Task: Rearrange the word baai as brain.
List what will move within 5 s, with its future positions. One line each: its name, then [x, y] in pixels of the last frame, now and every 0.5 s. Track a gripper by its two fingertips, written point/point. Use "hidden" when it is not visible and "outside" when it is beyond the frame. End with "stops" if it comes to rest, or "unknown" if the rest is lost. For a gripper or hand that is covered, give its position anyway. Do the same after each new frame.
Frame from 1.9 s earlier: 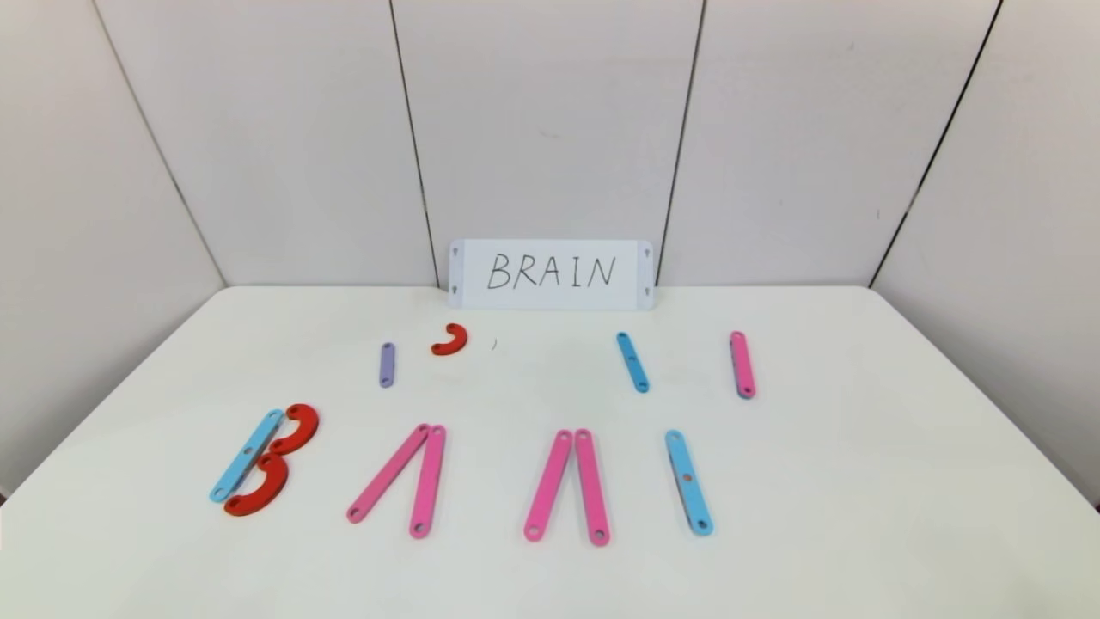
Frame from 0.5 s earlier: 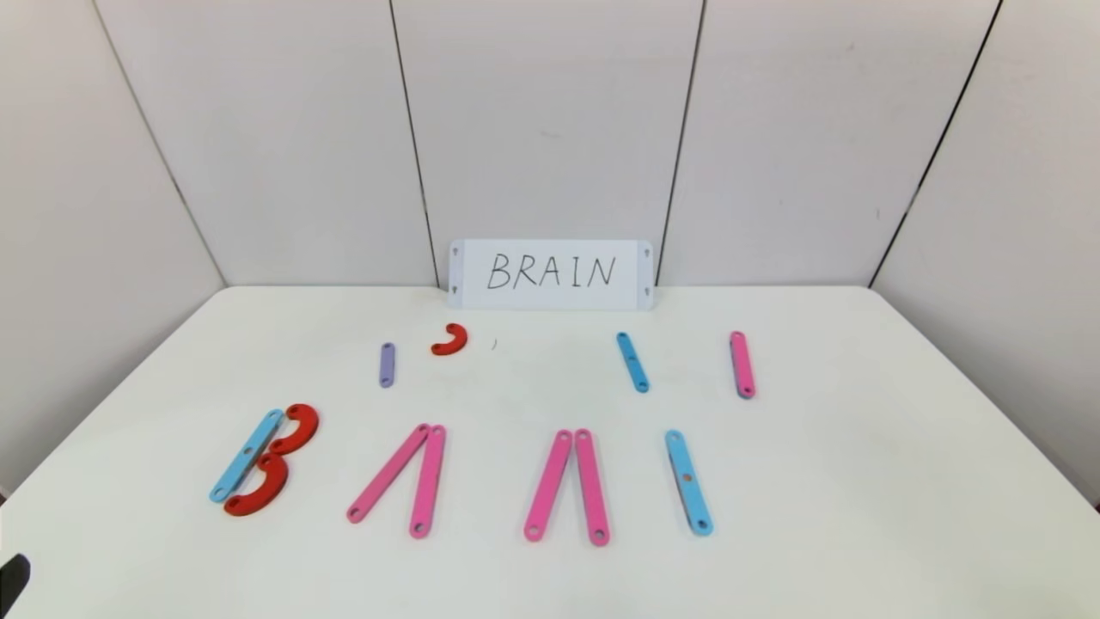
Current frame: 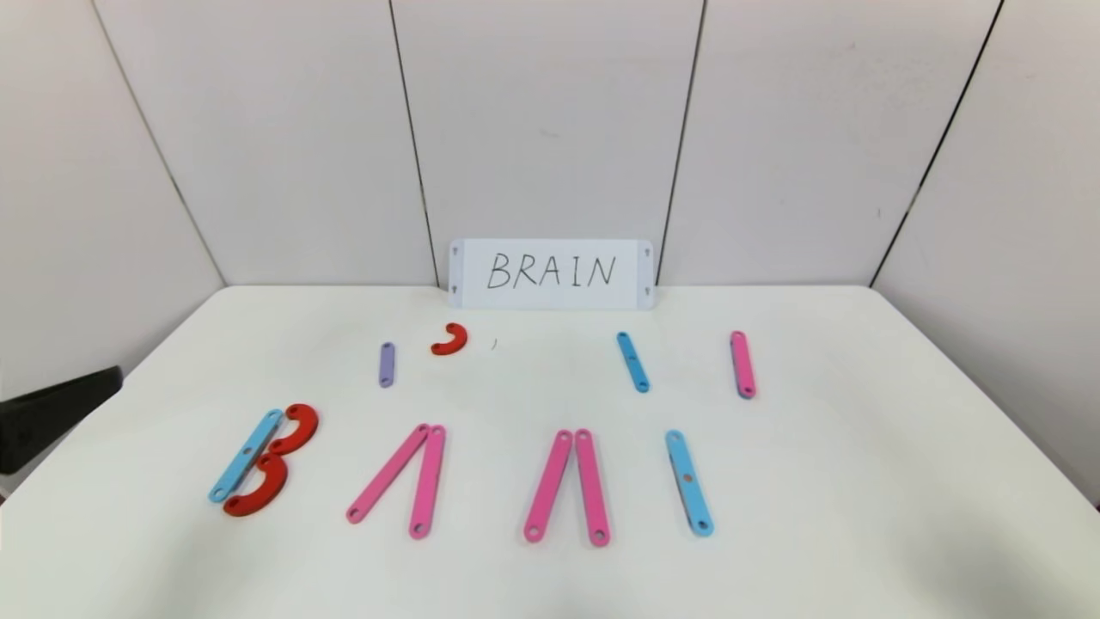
robot's left gripper: outside/[120, 379] [145, 316]/[240, 334] [221, 361]/[303, 390] [252, 400]/[329, 436] [288, 433]/[362, 473] [310, 447]/[380, 483] [309, 450]/[378, 484] [319, 447]/[387, 479] [335, 445]/[401, 476] [345, 453]/[403, 480] [368, 464]/[382, 471]
robot's right gripper: outside [946, 301]/[1036, 290] [847, 355]/[911, 342] [814, 377]/[875, 362] [804, 378]/[865, 363] [800, 380]/[862, 366] stops

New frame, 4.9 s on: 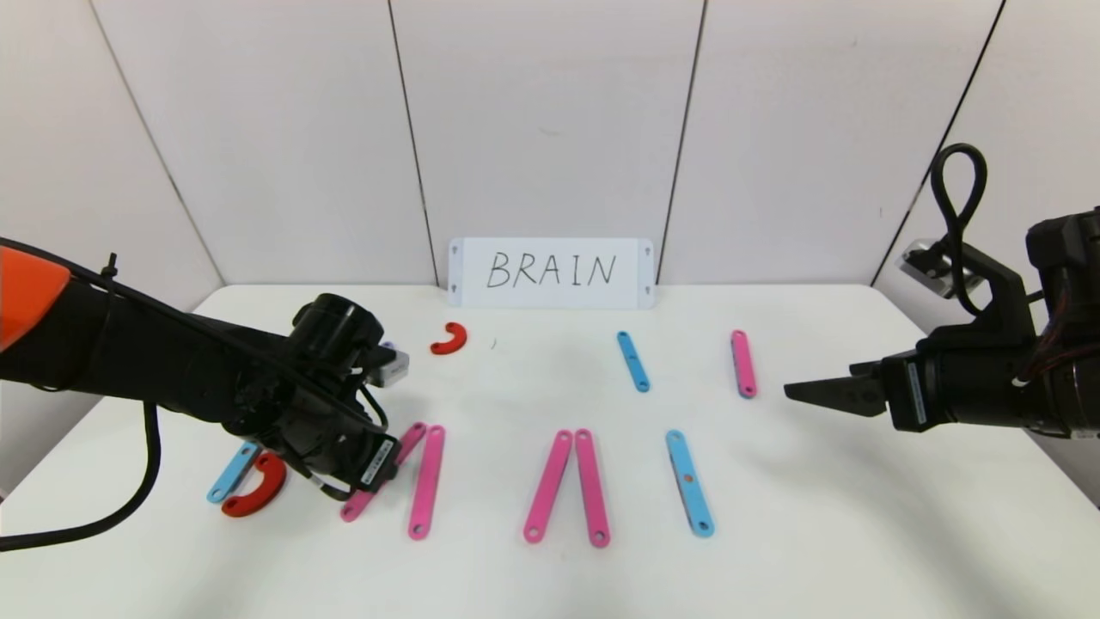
long pink strip: [383, 471] [378, 445] [369, 411] [341, 332] [331, 319] [337, 342] stops
robot's left gripper: [362, 462]/[387, 473] [371, 466]/[380, 470] [364, 407]/[374, 411] [333, 323]/[343, 325] [327, 317]/[335, 318] [334, 338]/[342, 339] [328, 342]/[350, 344] [308, 335]/[366, 340] [301, 331]/[363, 334] [291, 338]/[359, 340] [317, 364]/[391, 371]
robot's right gripper: [799, 386]/[860, 370] [798, 386]/[860, 371] [799, 386]/[861, 370] [800, 387]/[861, 371] [799, 388]/[861, 372] [799, 389]/[860, 373] [798, 389]/[860, 373] [798, 390]/[860, 374] [798, 387]/[860, 371] [798, 369]/[860, 359] [800, 356]/[857, 349]

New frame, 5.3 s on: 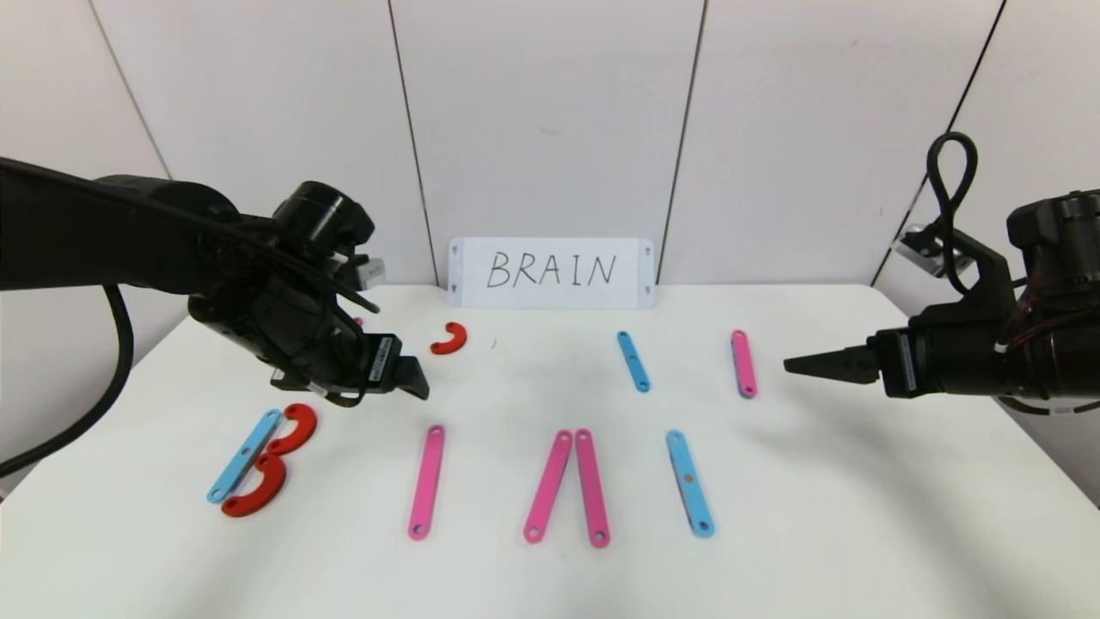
long pink strip: [426, 481] [426, 481] [426, 481] [424, 482] [412, 483] [413, 480] [424, 466] [471, 410] [517, 359] [559, 350] [577, 357]
robot's left gripper: [337, 387]/[418, 391] [360, 429]/[445, 432] [372, 458]/[457, 460] [376, 469]/[449, 473] [407, 472]/[422, 473] [408, 472]/[420, 472] [418, 457]/[431, 458] [458, 389]/[470, 389] [511, 347]/[521, 347] [557, 338]/[567, 338] [572, 353]/[582, 354]

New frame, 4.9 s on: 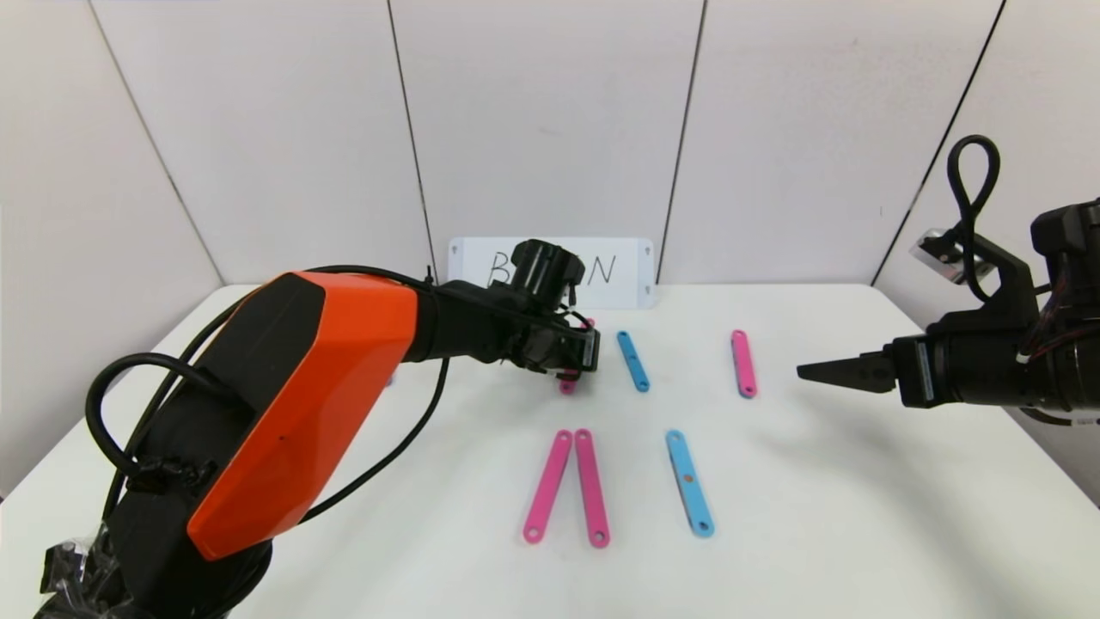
robot's left gripper: [572, 352]/[582, 353] [561, 353]/[594, 356] [548, 340]/[610, 346] [520, 313]/[586, 320] [452, 287]/[523, 293] [398, 297]/[473, 304] [343, 316]/[417, 327] [291, 319]/[365, 326] [290, 324]/[358, 326] [301, 341]/[364, 340] [302, 345]/[365, 344]
robot's right gripper: [812, 368]/[870, 359] [812, 368]/[870, 359] [812, 367]/[871, 359] [809, 370]/[867, 361] [805, 374]/[863, 364] [803, 361]/[861, 352] [788, 342]/[844, 335] [783, 352]/[838, 344] [782, 356]/[838, 348] stops

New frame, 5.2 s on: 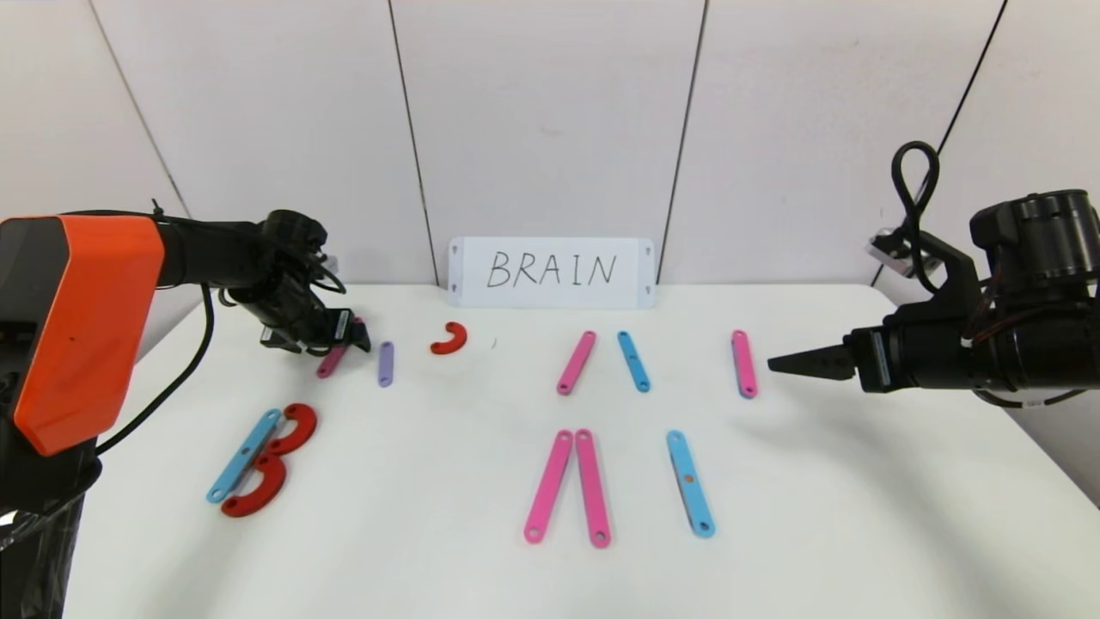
long pink strip: [340, 347] [340, 347] [334, 349] [333, 349] [328, 337] [336, 346] [360, 384] [369, 421] [366, 445] [366, 457] [367, 468]
robot's left gripper: [303, 348]/[365, 348] [310, 349]/[361, 348] [330, 349]/[340, 349] [330, 348]/[339, 348] [325, 337]/[333, 337] [325, 325]/[335, 324] [352, 361]/[362, 360] [364, 423]/[376, 422] [360, 446]/[371, 446] [359, 454]/[371, 454] [359, 465]/[371, 464]

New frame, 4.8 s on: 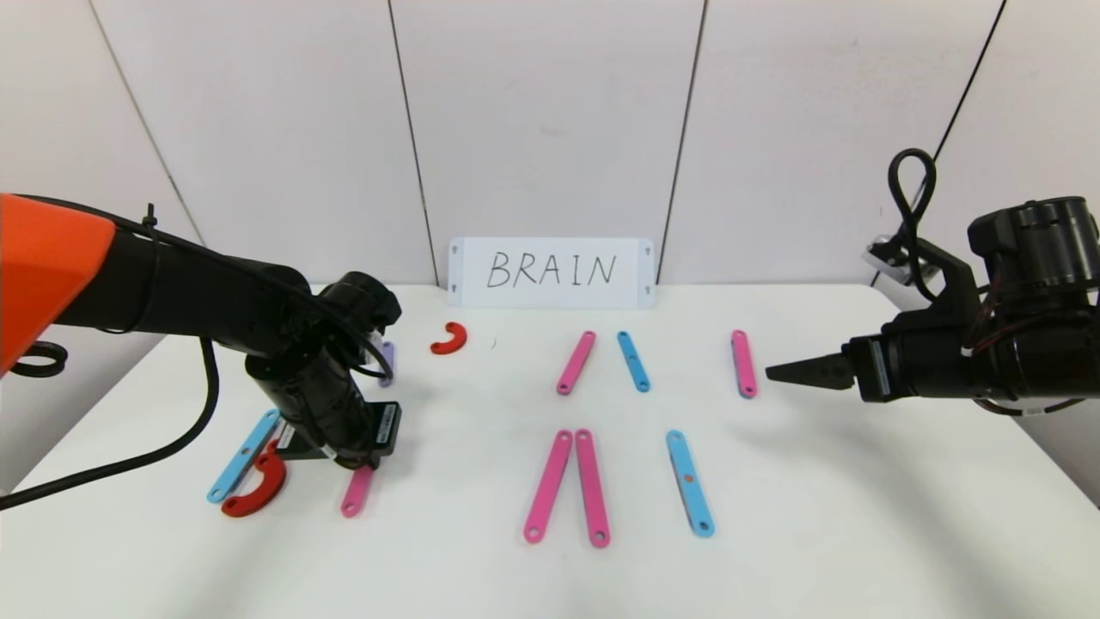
robot's left gripper: [359, 461]/[371, 461] [358, 468]/[373, 468] [332, 465]/[400, 464] [340, 415]/[419, 417] [379, 350]/[449, 355] [416, 330]/[478, 333] [425, 330]/[484, 336] [428, 334]/[476, 341] [447, 337]/[457, 339] [447, 335]/[455, 336] [446, 320]/[455, 322]

